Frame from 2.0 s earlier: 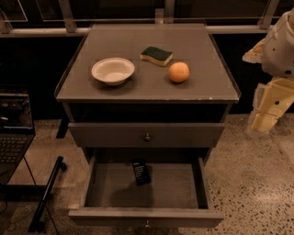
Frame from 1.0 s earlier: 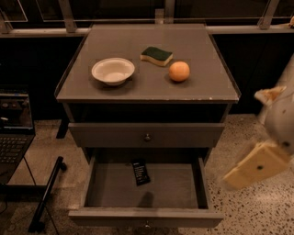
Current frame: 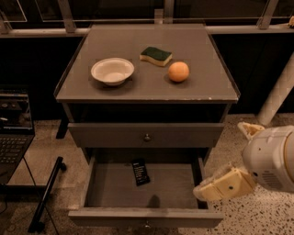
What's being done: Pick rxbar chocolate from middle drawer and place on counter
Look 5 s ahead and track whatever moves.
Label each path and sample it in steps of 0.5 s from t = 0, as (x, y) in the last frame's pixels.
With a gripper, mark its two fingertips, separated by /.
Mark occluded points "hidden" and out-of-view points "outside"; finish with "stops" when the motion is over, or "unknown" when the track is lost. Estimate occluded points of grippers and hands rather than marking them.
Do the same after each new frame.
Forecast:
robot gripper with cream fingers: (238, 124)/(194, 192) (239, 161)/(191, 218) (238, 178)/(189, 222) (238, 183)/(188, 219) (238, 188)/(187, 222) (213, 187)/(169, 223) (193, 186)/(156, 222) (187, 183)/(151, 219) (186, 182)/(150, 217) (183, 180)/(149, 212) (172, 172)/(140, 203)

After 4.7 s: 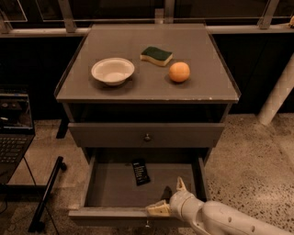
robot gripper with cream fingers: (179, 178)/(146, 209) (169, 171)/(138, 202) (161, 166)/(131, 196) (154, 165)/(124, 194) (152, 165)/(122, 194) (153, 163)/(124, 191) (153, 162)/(124, 189) (154, 164)/(126, 189) (155, 164)/(126, 187) (153, 165)/(127, 185) (149, 165)/(132, 178)

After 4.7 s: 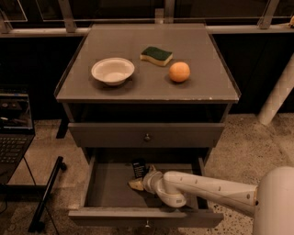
black rxbar chocolate bar: (141, 172) (141, 170) (140, 169) (140, 169) (143, 174) (145, 176) (146, 178) (149, 178) (156, 172) (161, 166) (161, 164)
robot gripper with cream fingers: (152, 166)/(129, 183) (147, 165)/(134, 176) (145, 163)/(135, 173) (145, 164)/(136, 174) (148, 168)/(141, 180) (149, 170)/(143, 183) (150, 172)/(145, 186) (152, 170)/(150, 186) (158, 162)/(158, 181) (163, 156)/(164, 176) (162, 153)/(163, 174)

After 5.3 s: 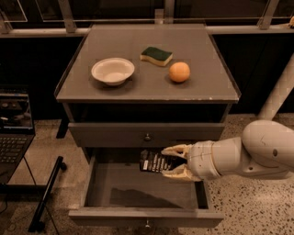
black rxbar chocolate bar: (160, 162) (169, 140) (181, 119) (193, 102) (203, 90) (206, 83) (208, 79) (209, 81) (209, 81) (206, 88) (204, 94)
robot gripper with cream fingers: (162, 152)/(162, 173) (168, 129)/(170, 150) (180, 107)/(184, 128) (192, 90)/(196, 110) (202, 78)/(204, 98) (207, 73)/(207, 91) (210, 69)/(208, 87) (211, 72)/(208, 88) (211, 72)/(208, 88) (213, 72)/(208, 98) (222, 57)/(211, 111)

